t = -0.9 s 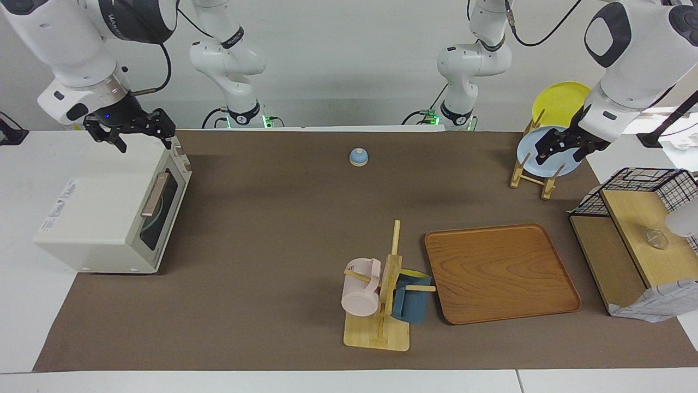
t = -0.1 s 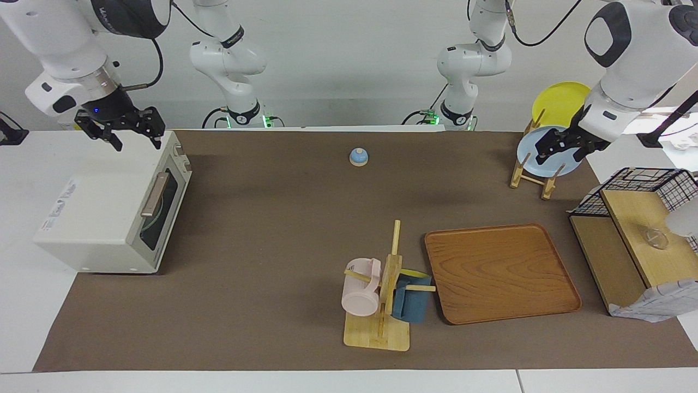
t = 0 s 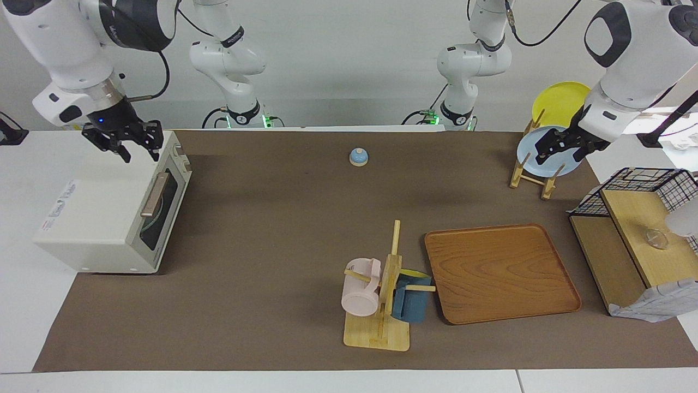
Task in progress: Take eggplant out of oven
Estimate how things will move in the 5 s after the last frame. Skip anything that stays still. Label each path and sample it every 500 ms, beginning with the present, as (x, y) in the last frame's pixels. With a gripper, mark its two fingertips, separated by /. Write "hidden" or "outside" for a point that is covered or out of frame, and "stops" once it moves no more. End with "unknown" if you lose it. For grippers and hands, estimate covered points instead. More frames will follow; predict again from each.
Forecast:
toaster oven door: (159, 210) (159, 210) (159, 210) (186, 220) (194, 224) stops
pale green plate: hidden hidden hidden (149, 214) (158, 215) (162, 215) (162, 215) (172, 215) (275, 215) (352, 217) (363, 217)
dark purple eggplant: hidden hidden hidden hidden hidden hidden (171, 206) (173, 208) (259, 210) (329, 210) (340, 211)
robot's left gripper: (542, 161)/(577, 158) (542, 161)/(577, 158) (542, 161)/(577, 158) (542, 161)/(577, 158) (542, 161)/(577, 158) (542, 161)/(577, 158) (542, 161)/(577, 158) (542, 161)/(577, 158) (552, 160)/(585, 155) (575, 158)/(605, 150) (525, 172)/(550, 159)
robot's right gripper: (129, 160)/(156, 159) (151, 179)/(151, 179) (157, 188)/(157, 188) (207, 217)/(207, 217) (230, 240)/(233, 240) (194, 205)/(211, 209) (187, 210)/(203, 212) (198, 209)/(199, 210) (314, 209)/(315, 209) (390, 217)/(397, 219) (274, 214)/(292, 218)

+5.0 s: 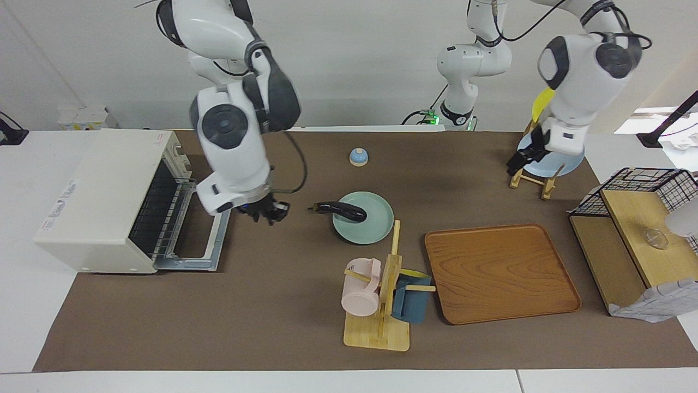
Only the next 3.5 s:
toaster oven door: (199, 226) (199, 226) (197, 225) (170, 214) (159, 210) stops
dark purple eggplant: (340, 211) (340, 211) (340, 211) (355, 208) (428, 223) (488, 249) (481, 255) (469, 254)
robot's left gripper: (512, 174)/(536, 160) (389, 197)/(403, 180) (344, 226)/(351, 205) (348, 217)/(354, 207) (426, 233)/(435, 224) (494, 262)/(508, 260) (507, 240)/(538, 234) (541, 154)/(576, 149)
robot's right gripper: (258, 218)/(273, 222) (242, 231)/(243, 231) (226, 230)/(227, 230) (163, 198)/(164, 198) (126, 170)/(152, 170) (114, 149)/(155, 150) (124, 152)/(165, 151) (120, 151)/(161, 150)

